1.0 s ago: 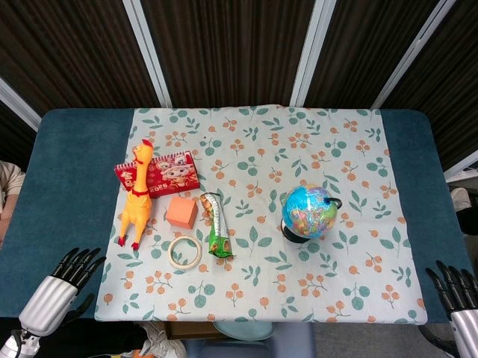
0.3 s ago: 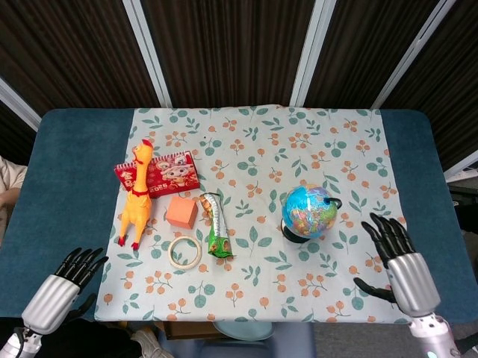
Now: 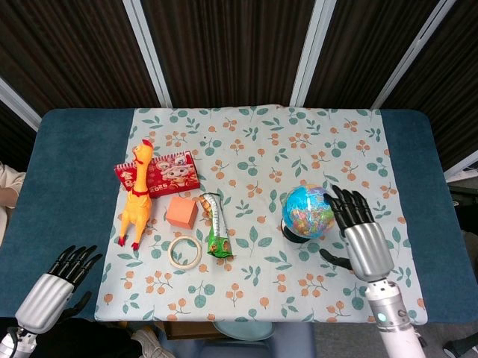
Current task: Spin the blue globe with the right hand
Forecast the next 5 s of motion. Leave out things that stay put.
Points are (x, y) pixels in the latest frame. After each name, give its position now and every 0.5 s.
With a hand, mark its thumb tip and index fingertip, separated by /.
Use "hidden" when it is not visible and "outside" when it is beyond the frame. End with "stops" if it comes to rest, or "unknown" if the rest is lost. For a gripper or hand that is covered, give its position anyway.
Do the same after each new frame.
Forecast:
right robot hand: (321, 251)/(324, 195) (285, 228)/(297, 181) (306, 229)/(313, 175) (318, 228)/(324, 174) (330, 225)/(337, 172) (337, 229)/(343, 176) (325, 239)/(328, 183) (302, 236)/(306, 180) (306, 227)/(313, 172) (320, 225)/(326, 172) (330, 222)/(338, 169)

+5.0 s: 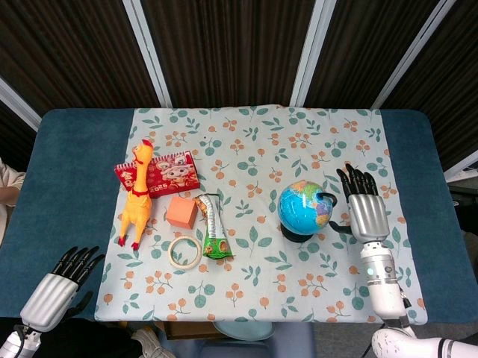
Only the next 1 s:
right robot hand: (330, 222)/(338, 169) (337, 219)/(343, 168) (384, 283)/(380, 228)

